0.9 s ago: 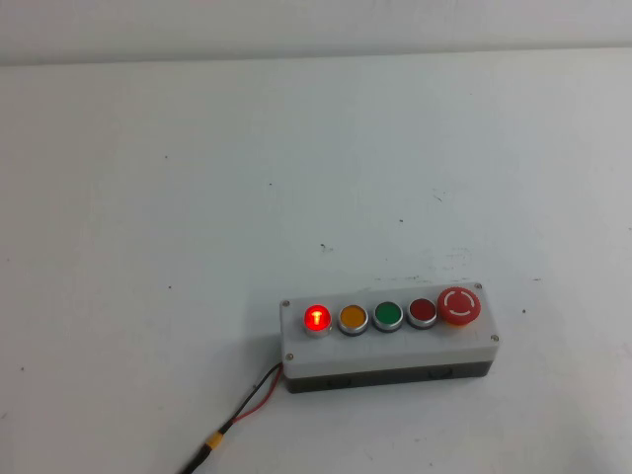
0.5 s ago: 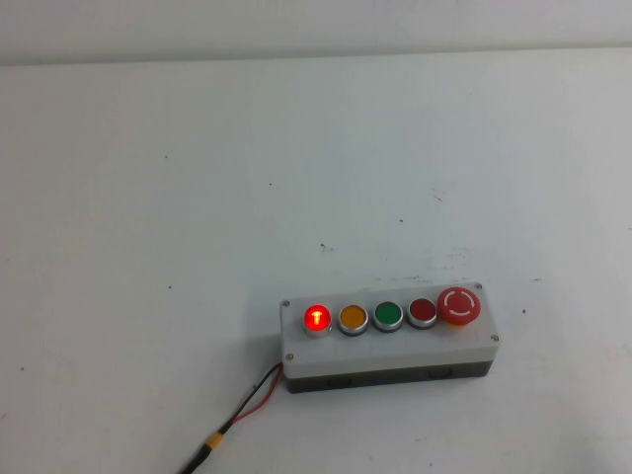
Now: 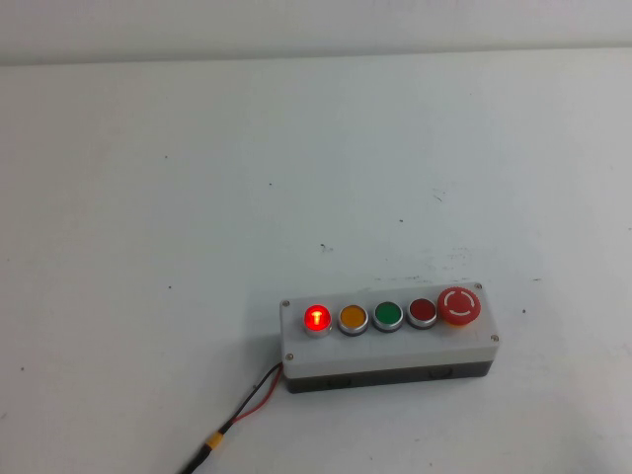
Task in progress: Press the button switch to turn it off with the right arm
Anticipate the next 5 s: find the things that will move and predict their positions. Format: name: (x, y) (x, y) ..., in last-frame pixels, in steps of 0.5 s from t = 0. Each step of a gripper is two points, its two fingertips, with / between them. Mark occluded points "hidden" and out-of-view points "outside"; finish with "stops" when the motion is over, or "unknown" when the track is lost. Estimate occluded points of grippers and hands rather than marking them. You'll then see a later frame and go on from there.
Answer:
robot's right gripper: outside outside outside outside outside (482, 312)/(482, 312) (336, 311)/(336, 311) (321, 306)/(321, 306) (322, 310)/(322, 310) (320, 307)/(321, 307) (365, 265)/(365, 265)

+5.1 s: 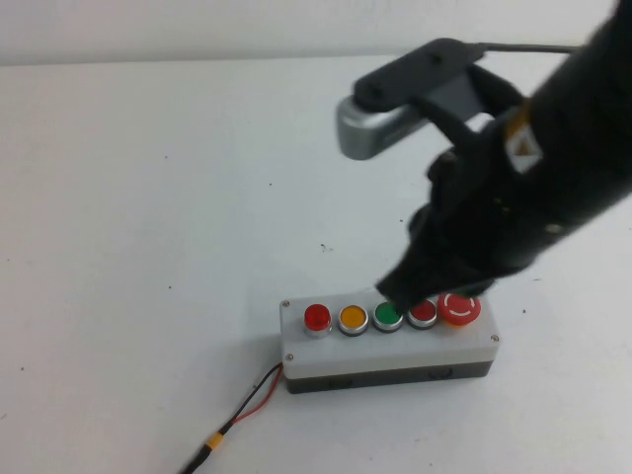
robot's right gripper: (412, 274)/(412, 274) (612, 404)/(612, 404) outside outside outside outside outside outside stops

